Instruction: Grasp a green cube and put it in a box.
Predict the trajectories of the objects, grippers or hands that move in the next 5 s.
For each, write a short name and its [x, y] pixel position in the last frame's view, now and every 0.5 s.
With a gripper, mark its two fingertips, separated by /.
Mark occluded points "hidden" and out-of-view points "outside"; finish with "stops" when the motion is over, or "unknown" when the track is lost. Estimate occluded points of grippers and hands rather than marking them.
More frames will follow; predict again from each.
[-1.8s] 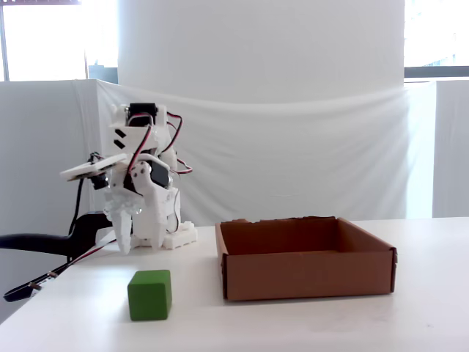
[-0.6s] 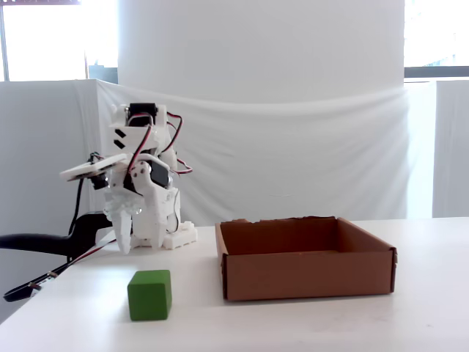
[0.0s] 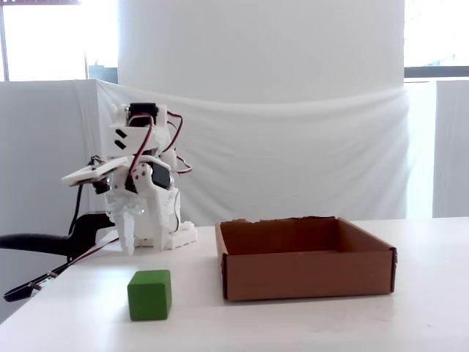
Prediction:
green cube: [150, 295] [150, 295] [150, 295] [150, 295] [150, 295] [150, 295] [153, 291] [166, 276] [214, 232] [252, 214] [264, 238]
white robot gripper: [130, 254]/[159, 251] [124, 243]/[168, 239] [119, 257]/[177, 254] [126, 285]/[185, 285] [129, 301]/[180, 303] [130, 302]/[173, 305] [133, 298]/[174, 301] [147, 283]/[188, 285] [195, 240]/[235, 238] [234, 223]/[272, 218] [249, 248]/[283, 242]

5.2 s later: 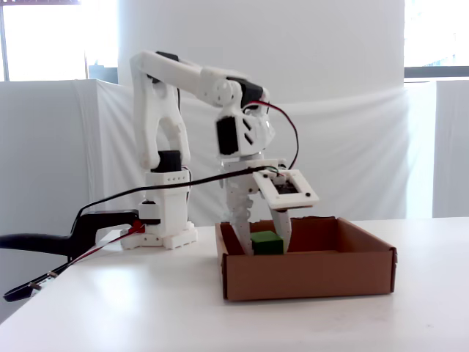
white robot gripper: [251, 258]/[284, 253] [251, 257]/[288, 252] [199, 231]/[236, 227] [147, 205]/[185, 202] [138, 243]/[170, 241] [136, 254]/[166, 253] [138, 254]/[168, 252] [143, 253]/[176, 250] [144, 253]/[183, 248] stops

